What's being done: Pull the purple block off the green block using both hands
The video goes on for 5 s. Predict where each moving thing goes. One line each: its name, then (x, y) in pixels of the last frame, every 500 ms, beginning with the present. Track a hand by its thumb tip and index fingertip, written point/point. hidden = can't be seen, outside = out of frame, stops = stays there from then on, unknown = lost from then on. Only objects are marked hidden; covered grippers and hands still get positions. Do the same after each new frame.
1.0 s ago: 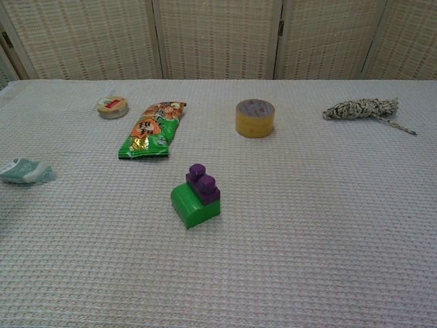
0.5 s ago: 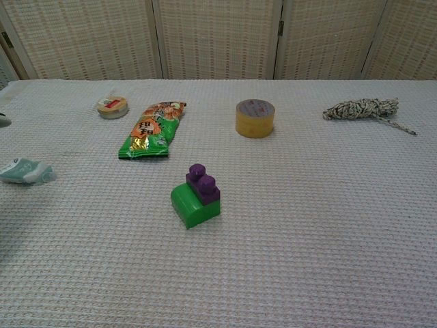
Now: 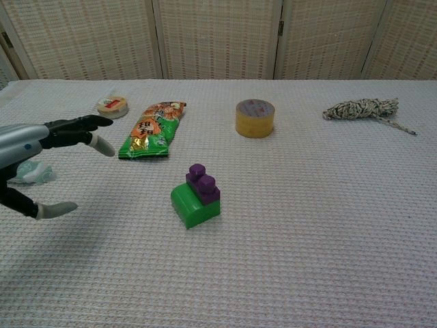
purple block: (203, 184) (203, 184) (203, 184) (203, 184) (205, 182) (198, 181) (202, 168) (198, 143) (195, 123) (201, 113) (209, 106)
green block: (195, 204) (195, 204) (195, 204) (196, 203) (197, 202) (193, 201) (202, 191) (201, 168) (197, 148) (204, 138) (213, 132)
left robot hand: (76, 206)/(113, 154) (131, 191)/(166, 151) (182, 187)/(211, 159) (203, 187)/(228, 167) (199, 187)/(218, 173) (191, 188)/(208, 174) (195, 178)/(210, 159) (192, 154)/(204, 131) (190, 134)/(198, 110) (197, 124)/(203, 100) (206, 118)/(210, 93)
right robot hand: outside outside outside outside outside outside (436, 167)/(427, 90) (376, 185)/(361, 111) (306, 183)/(299, 114) (263, 180)/(266, 116) (240, 172)/(247, 113)

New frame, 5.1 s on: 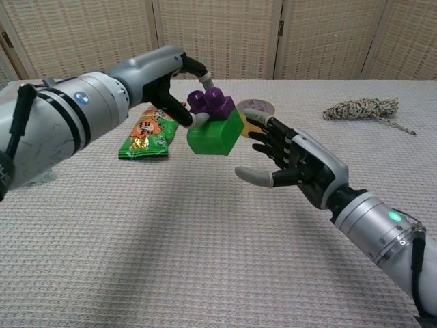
purple block: (211, 105) (224, 108) (236, 111) (239, 107) (236, 103) (236, 103) (233, 96) (221, 90) (179, 98) (154, 147) (158, 166)
green block: (215, 131) (228, 135) (236, 139) (234, 137) (234, 133) (237, 133) (245, 130) (253, 128) (272, 129) (328, 153) (338, 174)
left robot hand: (208, 117)/(212, 92) (222, 120)/(224, 95) (235, 121)/(236, 99) (238, 117)/(241, 96) (234, 112)/(237, 92) (233, 110)/(238, 91) (230, 104)/(234, 84) (217, 99)/(221, 78) (175, 106)/(179, 86) (149, 153)/(155, 135) (156, 175)/(166, 139)
right robot hand: (236, 170)/(244, 111) (236, 166)/(247, 120) (239, 159)/(251, 121) (235, 157)/(249, 121) (234, 147)/(249, 113) (237, 147)/(251, 114) (245, 147)/(258, 115) (254, 148)/(266, 115) (275, 152)/(282, 107) (337, 172)/(326, 128) (354, 191)/(333, 147)

